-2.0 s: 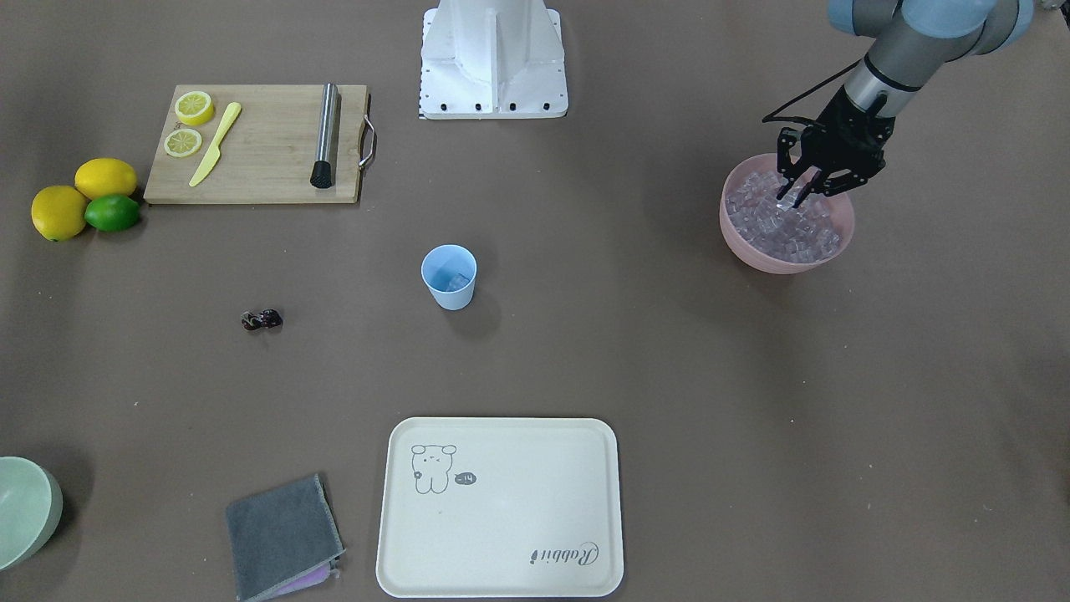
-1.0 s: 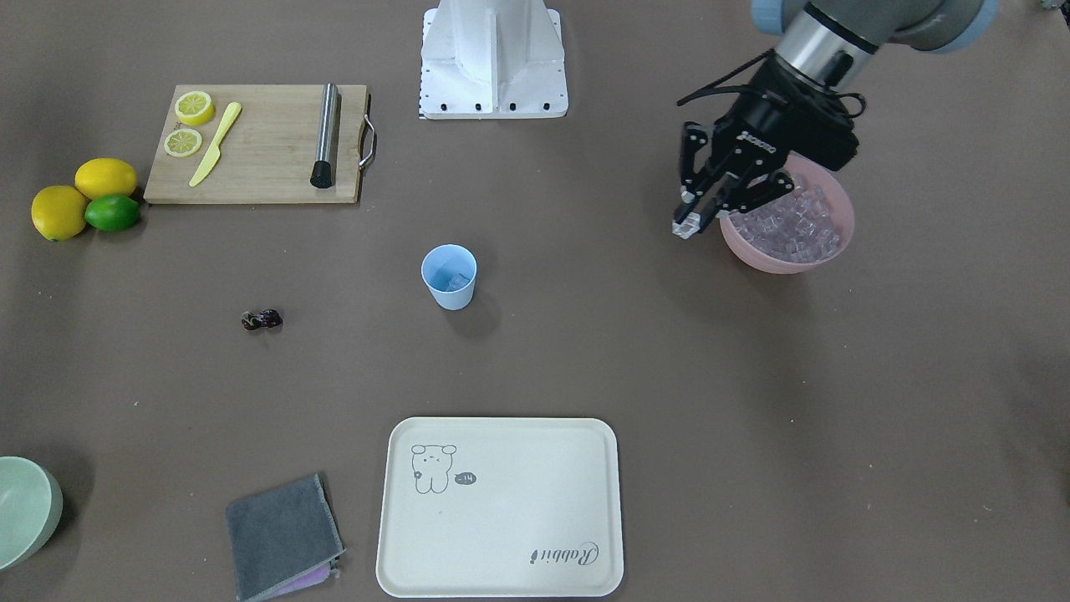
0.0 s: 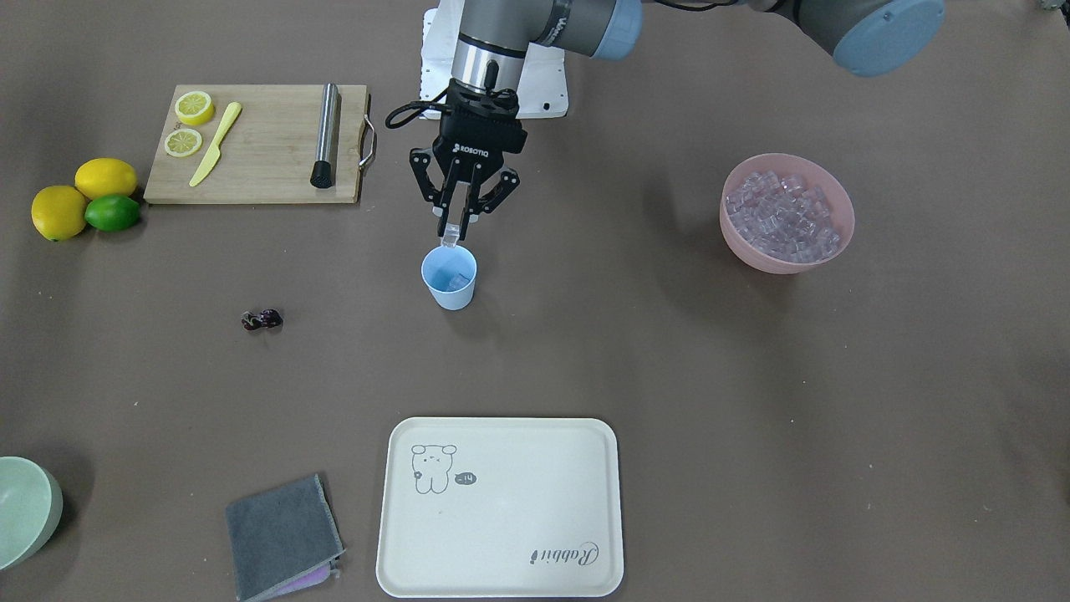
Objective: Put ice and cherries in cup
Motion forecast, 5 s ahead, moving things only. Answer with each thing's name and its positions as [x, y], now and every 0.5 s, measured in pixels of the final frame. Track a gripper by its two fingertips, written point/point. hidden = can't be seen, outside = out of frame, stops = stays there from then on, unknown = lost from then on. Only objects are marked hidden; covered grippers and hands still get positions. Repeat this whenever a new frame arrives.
clear ice cube: [450, 236] [451, 257] [453, 278] stops
robot's left gripper: [457, 241]/[441, 238] [457, 264]/[442, 261] [470, 264]/[436, 259] [490, 239]/[424, 225] [575, 204]/[503, 189] [729, 200]/[647, 188] [812, 190]/[728, 183] [834, 184]/[750, 184] [836, 186]/[756, 191] stops
robot's right gripper: outside outside outside outside outside [133, 241]/[64, 268] [282, 246]/[220, 277] [311, 253]/[262, 295] [289, 277]/[244, 324] [274, 307]/[232, 356] [274, 310]/[234, 356]

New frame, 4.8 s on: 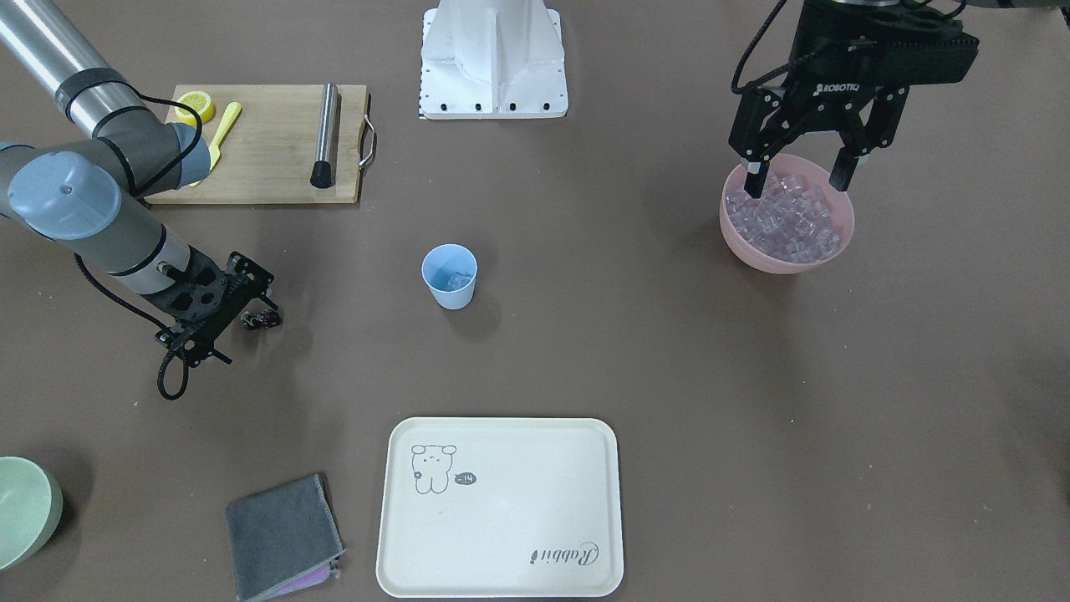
pair of dark cherries: [261, 319] [261, 319] [261, 319] [260, 318] [259, 317] [258, 316] [330, 291] [410, 263] [427, 255] [440, 249] [451, 245]
robot's left gripper: [834, 188]/[754, 194] [832, 189]/[756, 195] [832, 189]/[756, 194] [832, 187]/[758, 192] [836, 184]/[762, 189] [836, 185]/[763, 190] [850, 183]/[775, 188] [891, 183]/[810, 187] [944, 183]/[862, 185] [963, 199]/[882, 201] [969, 200]/[887, 202]
robot's right gripper: [273, 309]/[231, 358] [275, 309]/[239, 349] [268, 310]/[238, 345] [262, 316]/[244, 335] [255, 324]/[254, 325] [257, 312]/[256, 313] [290, 290]/[289, 291] [405, 258]/[404, 258] [438, 242]/[437, 243] [453, 237]/[452, 237] [452, 238]/[451, 239]

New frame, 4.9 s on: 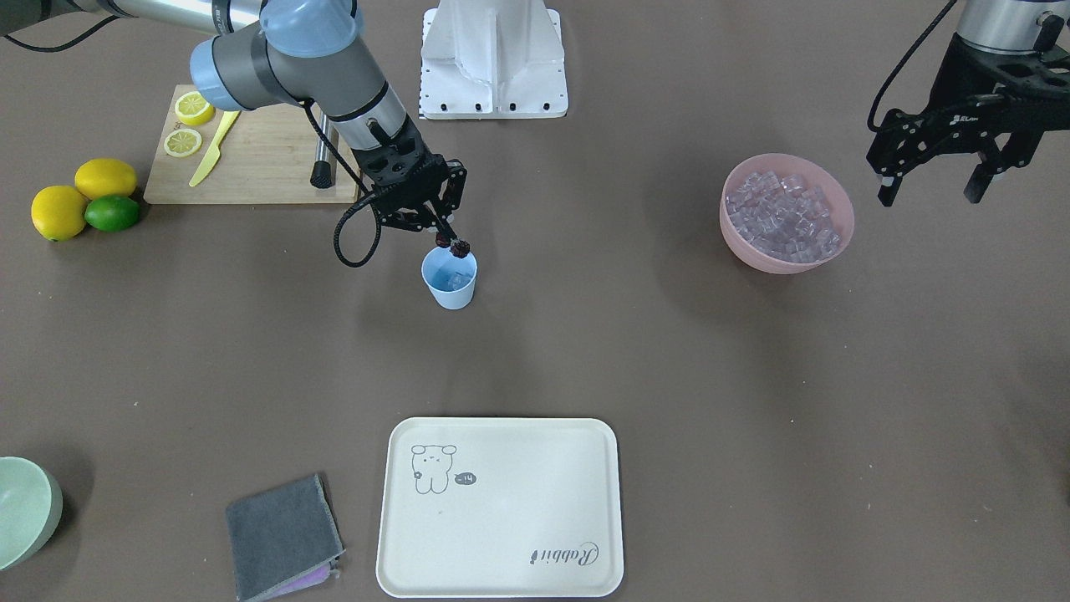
pair of dark cherries: [451, 244] [449, 248] [447, 252] [445, 264] [443, 279] stops
robot's left gripper: [968, 200]/[887, 202] [969, 200]/[887, 202] [968, 201]/[887, 204] [965, 211]/[884, 214] [960, 216]/[878, 217] [959, 242]/[879, 242] [1050, 220]/[969, 222] outside outside outside outside
robot's right gripper: [452, 238]/[451, 239] [449, 241]/[448, 242] [447, 244]/[446, 245] [455, 246]/[442, 254] [465, 235]/[415, 262] [392, 219]/[322, 242] [159, 232]/[67, 249] outside outside outside outside

